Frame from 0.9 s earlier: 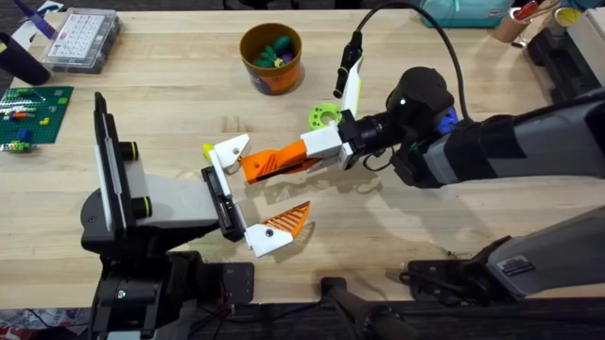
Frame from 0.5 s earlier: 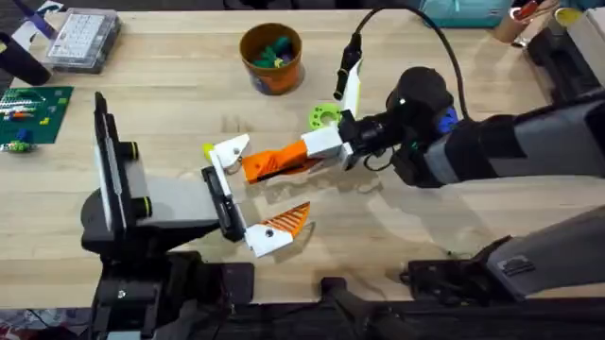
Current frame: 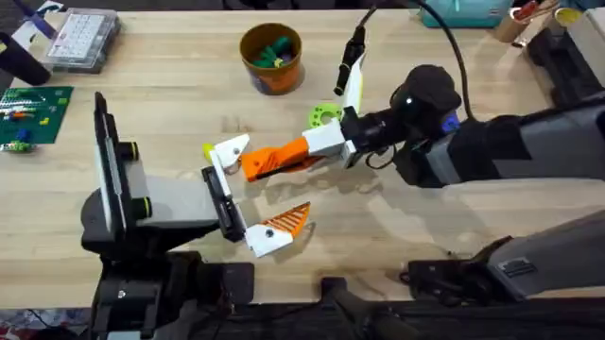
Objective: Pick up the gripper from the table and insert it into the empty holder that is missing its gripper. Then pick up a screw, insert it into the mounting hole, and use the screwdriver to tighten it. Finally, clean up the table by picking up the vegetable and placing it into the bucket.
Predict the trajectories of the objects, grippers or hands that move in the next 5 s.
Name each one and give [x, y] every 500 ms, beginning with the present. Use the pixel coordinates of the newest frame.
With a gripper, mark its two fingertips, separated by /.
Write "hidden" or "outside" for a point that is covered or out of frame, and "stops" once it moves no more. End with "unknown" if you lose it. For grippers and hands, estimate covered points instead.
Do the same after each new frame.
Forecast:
orange gripper finger: [266, 164] [266, 164] [265, 157] [258, 156] [255, 155] stops
robot's right gripper: [280, 162]/[280, 162] [280, 161]/[280, 161] [277, 153]/[277, 153] [272, 157]/[272, 157] [259, 154]/[259, 154] [259, 149]/[259, 149] [259, 146]/[259, 146] [258, 147]/[258, 147] [256, 147]/[256, 147] [256, 147]/[256, 147] [250, 131]/[259, 153]

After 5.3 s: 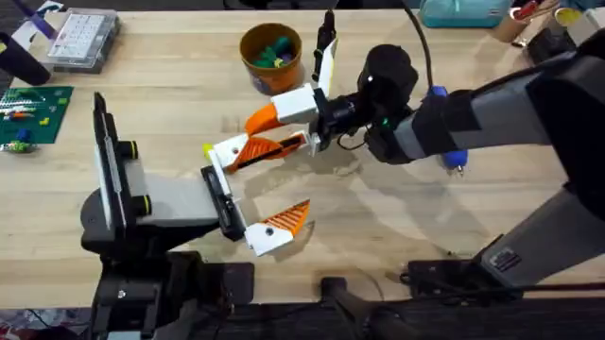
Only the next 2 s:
robot's right gripper: [250, 130]/[259, 152] [284, 89]/[290, 121] [334, 87]/[356, 113] [376, 106]/[421, 94] [357, 125]/[400, 102]

